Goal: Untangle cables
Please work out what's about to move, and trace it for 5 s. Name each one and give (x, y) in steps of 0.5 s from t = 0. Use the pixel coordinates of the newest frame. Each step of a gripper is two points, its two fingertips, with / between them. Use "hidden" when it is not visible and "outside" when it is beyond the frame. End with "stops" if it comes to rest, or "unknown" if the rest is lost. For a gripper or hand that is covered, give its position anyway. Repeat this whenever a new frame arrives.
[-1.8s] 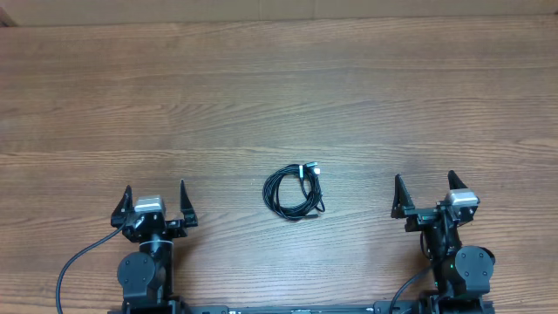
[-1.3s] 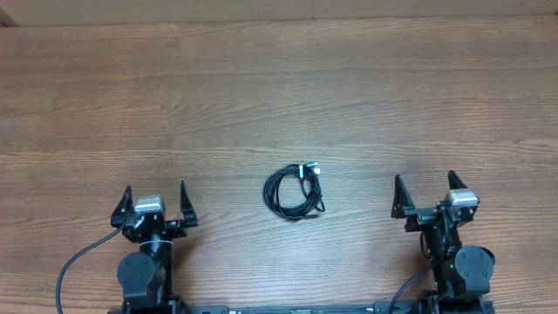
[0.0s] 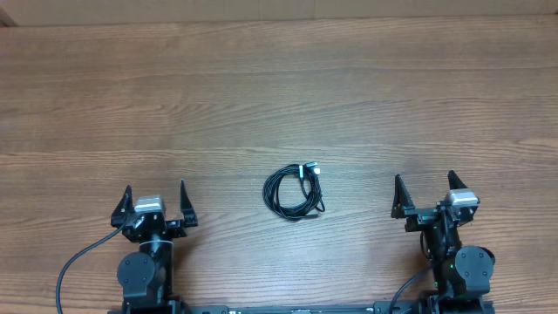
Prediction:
robot's left gripper: (131, 188)/(180, 183) (138, 180)/(188, 180) (137, 190)/(195, 202) (151, 204)/(207, 221) (185, 221)/(231, 245) (187, 228)/(229, 238) (208, 198)/(239, 197) (243, 187)/(271, 197) (245, 163)/(273, 180) (217, 167)/(256, 182) (210, 172)/(251, 189)
robot's right gripper: (399, 177)/(447, 173) (395, 177)/(442, 169) (410, 201)/(463, 186) (424, 244)/(471, 223) (401, 269)/(438, 237) (402, 270)/(439, 235) (404, 266)/(442, 234) (395, 222)/(431, 217) (354, 202)/(385, 205) (303, 223)/(328, 211) (302, 196)/(332, 180)

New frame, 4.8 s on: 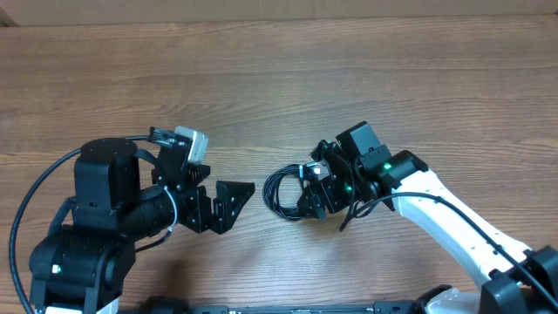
black cable bundle: (294, 191) (294, 191) (295, 191) (296, 186) (296, 152) (296, 151) (295, 158) (291, 160) (292, 160) (294, 157) (298, 163)
robot's left gripper: (210, 170)/(252, 187) (210, 172)/(251, 189) (210, 172)/(251, 189) (209, 172)/(251, 189) (209, 174)/(251, 190) (223, 176)/(260, 190) (235, 158)/(271, 158) (238, 150)/(272, 144) (265, 149)/(284, 150) (276, 150)/(277, 150) (277, 156)/(277, 156)
robot's right gripper: (301, 205)/(329, 190) (302, 193)/(334, 176) (319, 195)/(322, 194) (315, 192)/(315, 192) (307, 141)/(307, 141) (311, 122)/(311, 122) (302, 135)/(302, 135) (300, 136)/(300, 136) (298, 133)/(299, 133) (308, 126)/(308, 125) (330, 127)/(343, 120)

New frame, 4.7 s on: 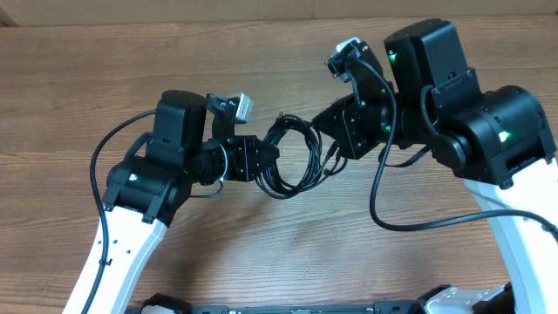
black cable bundle: (296, 158) (299, 166) (301, 172) (299, 168) (297, 161) (303, 155) (325, 138) (341, 126) (321, 147) (300, 167) (296, 174)
robot's left gripper: (276, 153)/(276, 153) (283, 160)/(284, 161) (284, 161)/(285, 161) (281, 154)/(282, 154) (277, 152)/(278, 152) (281, 155)/(283, 156) (287, 162)/(289, 163) (287, 167)/(290, 168) (272, 163)/(280, 165) (269, 161)/(277, 164) (270, 168)/(270, 168)
robot's right gripper: (322, 123)/(322, 122) (319, 140)/(362, 116) (314, 161)/(350, 136) (317, 155)/(320, 152) (316, 143)/(316, 143) (321, 131)/(321, 131) (346, 113)/(346, 113) (361, 107)/(361, 107) (332, 125)/(332, 125) (314, 147)/(315, 147) (309, 151)/(327, 141)

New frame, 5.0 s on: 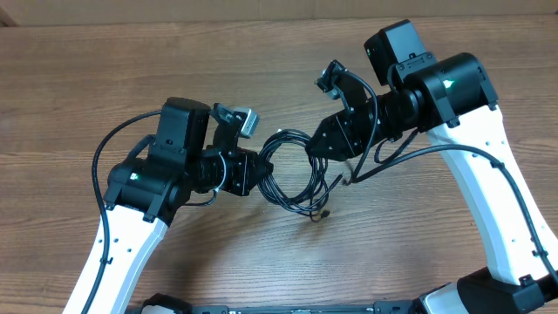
black cable bundle: (296, 174) (284, 162) (274, 151) (265, 139) (264, 134) (253, 143) (219, 152) (228, 150) (243, 139) (255, 133) (263, 134)
robot's left gripper: (270, 168)/(270, 168) (255, 159)/(255, 159) (236, 147)/(236, 147) (251, 148)/(251, 148) (247, 140)/(247, 139) (238, 148)/(239, 148) (201, 158)/(201, 158) (210, 154)/(210, 154) (235, 147)/(235, 147) (238, 138)/(238, 138) (235, 137)/(236, 137)
robot's right gripper: (309, 151)/(327, 141) (308, 154)/(331, 128) (291, 180)/(302, 141) (286, 183)/(294, 148) (291, 172)/(291, 172) (300, 153)/(300, 153) (358, 106)/(358, 106) (309, 159)/(318, 138) (288, 169)/(290, 141) (293, 155)/(293, 155) (346, 115)/(346, 115)

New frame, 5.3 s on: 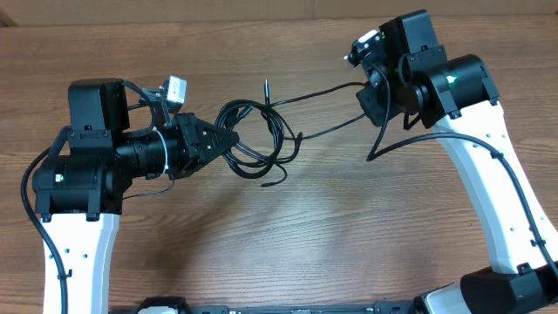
black cable bundle: (267, 136) (330, 130) (420, 120) (363, 136) (302, 158) (326, 162) (310, 171) (312, 172) (313, 172) (313, 170) (311, 161)
robot's left gripper: (235, 137)/(236, 136) (223, 137)/(225, 136) (199, 139)/(205, 136) (196, 138)/(208, 135) (240, 136)/(253, 134) (276, 150)/(281, 150) (294, 147)/(300, 149) (296, 148)/(300, 149) (289, 144)/(298, 148) (276, 141)/(297, 146) (275, 159)/(296, 159)
robot's right gripper: (374, 96)/(374, 96) (423, 65)/(423, 65) (391, 71)/(391, 71) (335, 84)/(335, 84) (332, 93)/(332, 93) (324, 102)/(324, 102) (316, 110)/(316, 110) (309, 119)/(309, 119) (310, 117)/(310, 117) (313, 115)/(313, 115) (314, 98)/(314, 98)

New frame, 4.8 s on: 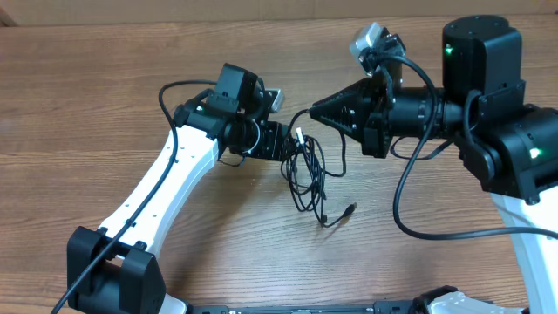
black cable bundle: (311, 170) (310, 148) (319, 150) (317, 175) (316, 200) (287, 180) (269, 162) (251, 145) (268, 157) (264, 152) (297, 155)
robot's left gripper: (272, 146)/(295, 149) (279, 168)/(299, 166) (307, 171)/(308, 171) (292, 171)/(292, 171) (289, 173)/(289, 172) (272, 140)/(272, 140) (267, 124)/(267, 124) (256, 112)/(256, 112) (258, 113)/(259, 113) (268, 112)/(268, 112) (267, 114)/(268, 114)
robot's right gripper: (314, 111)/(315, 111) (317, 75)/(317, 75) (318, 48)/(318, 48) (364, 49)/(364, 49) (434, 43)/(438, 42) (362, 94)/(393, 79) (323, 121)/(344, 102) (293, 148)/(309, 128) (284, 146)/(301, 125) (274, 147)/(288, 127) (281, 141)/(281, 141)

